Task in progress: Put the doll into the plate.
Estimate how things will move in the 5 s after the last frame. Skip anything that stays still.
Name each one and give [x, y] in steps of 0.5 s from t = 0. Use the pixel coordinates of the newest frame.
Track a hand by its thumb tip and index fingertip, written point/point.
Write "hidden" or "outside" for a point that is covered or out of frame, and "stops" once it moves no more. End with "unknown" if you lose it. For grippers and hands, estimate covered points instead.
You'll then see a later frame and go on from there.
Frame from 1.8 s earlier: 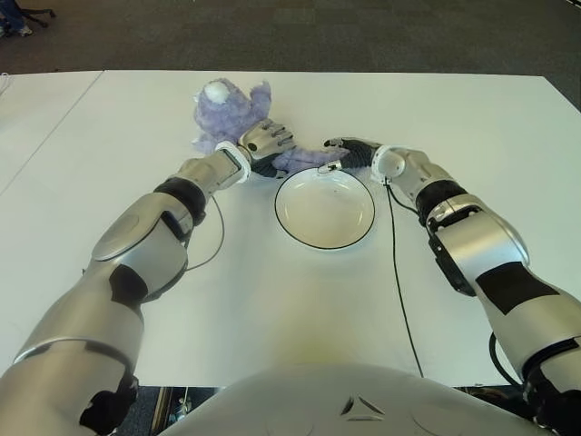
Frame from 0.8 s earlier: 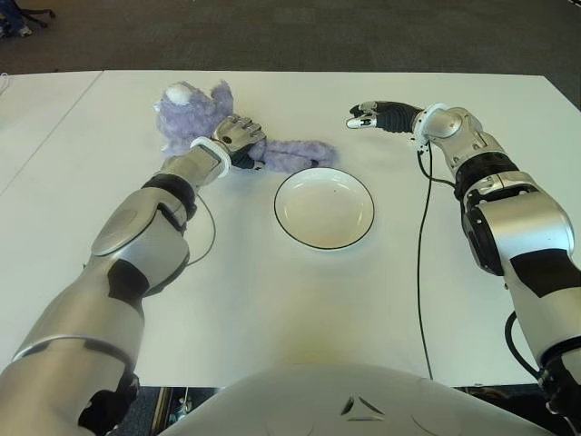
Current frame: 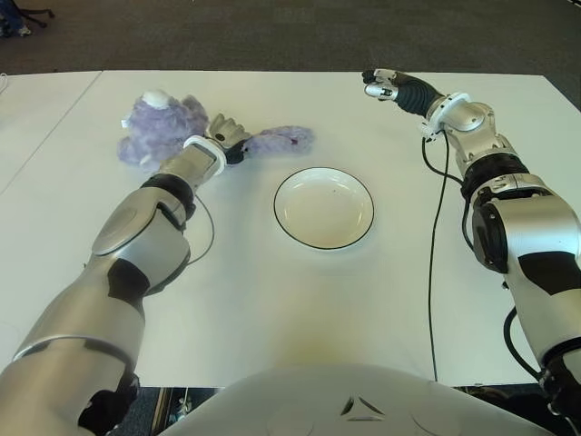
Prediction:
purple plush doll: [203, 134] [194, 135] [193, 135] [215, 60] [236, 32] [264, 20] [307, 38] [349, 76] [369, 95] [362, 117] [355, 142]
left robot hand: [247, 153]/[251, 138] [240, 152]/[244, 137] [240, 152]/[244, 137] [265, 78]/[271, 57] [281, 58]/[289, 31] [301, 44]/[312, 12] [337, 62]/[344, 31] [365, 95]/[374, 66] [381, 116]/[390, 87] [371, 140]/[380, 113] [365, 165]/[373, 137]
right robot hand: [365, 89]/[362, 74] [373, 76]/[368, 64] [373, 76]/[368, 64] [367, 88]/[368, 64] [360, 108]/[366, 82] [345, 147]/[352, 121] [343, 154]/[350, 128] [342, 157]/[350, 131] stops

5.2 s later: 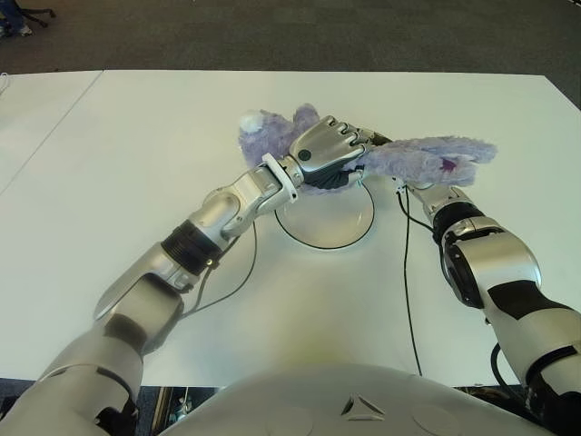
purple plush doll: [352, 152] [354, 164] [349, 174] [343, 168] [342, 158] [354, 164] [369, 198] [377, 223] [375, 224] [370, 223] [353, 216]
white plate with dark rim: [324, 208] [324, 208] [324, 208] [324, 205] [324, 199] [339, 202] [342, 224] [346, 240] [344, 240] [340, 236] [329, 228]
left robot hand: [362, 174]/[370, 147] [364, 189]/[372, 162] [360, 198]/[366, 172] [360, 189]/[364, 164] [357, 174]/[360, 149] [359, 188]/[368, 155] [370, 227]/[383, 173] [379, 263]/[393, 191] [377, 265]/[394, 195] [372, 261]/[392, 193] [359, 240]/[379, 175]

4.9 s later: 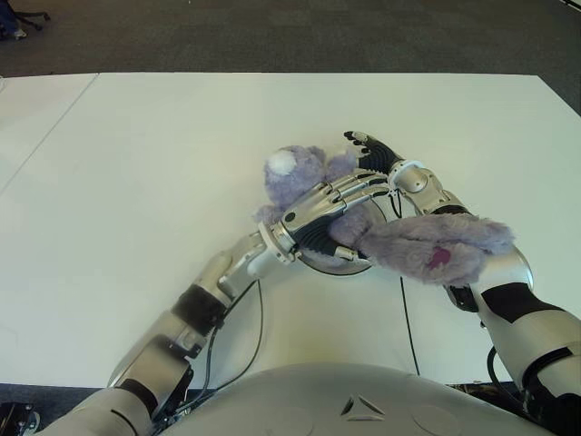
purple plush doll: [366, 220] [319, 204] [304, 202] [304, 202] [305, 202] [308, 202] [311, 202] [315, 204] [319, 207] [323, 209] [325, 213]
white plate with dark rim: [337, 233] [308, 215] [301, 211] [301, 211] [302, 211] [305, 211] [307, 211] [310, 212] [312, 213] [314, 215] [320, 218]
left robot hand: [366, 258]/[389, 192] [341, 190]/[352, 129] [356, 205]/[379, 142] [355, 215]/[384, 157] [336, 199]/[362, 139] [252, 153]/[254, 91] [169, 106]/[145, 42] [161, 93]/[128, 38] [220, 109]/[191, 73] [270, 124]/[245, 105] [262, 135]/[245, 119]
right robot hand: [334, 161]/[344, 134] [332, 161]/[340, 135] [329, 162]/[338, 136] [329, 162]/[338, 137] [329, 162]/[339, 137] [331, 164]/[340, 138] [334, 167]/[342, 139] [337, 165]/[346, 137] [341, 158]/[352, 132] [346, 152]/[359, 128] [353, 144]/[367, 124]

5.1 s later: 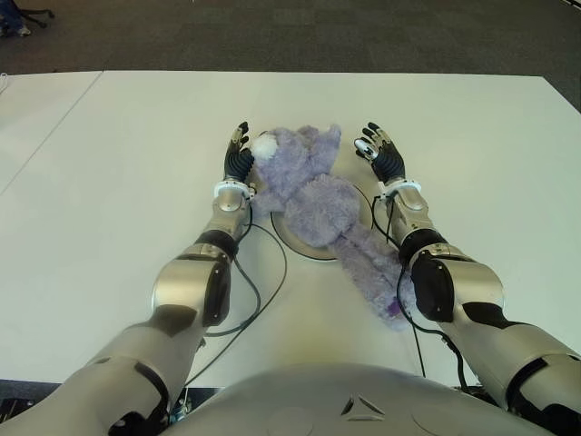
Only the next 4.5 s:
left robot hand: [260, 138]/[245, 123] [254, 131]/[232, 124] [250, 132]/[233, 124] [245, 132]/[233, 125] [248, 137]/[235, 126] [253, 141]/[236, 127] [257, 145]/[238, 127] stops
right robot hand: [355, 142]/[369, 124] [363, 135]/[375, 123] [373, 137]/[383, 125] [382, 139]/[391, 128] [383, 141]/[394, 129] [382, 143]/[396, 130] stops

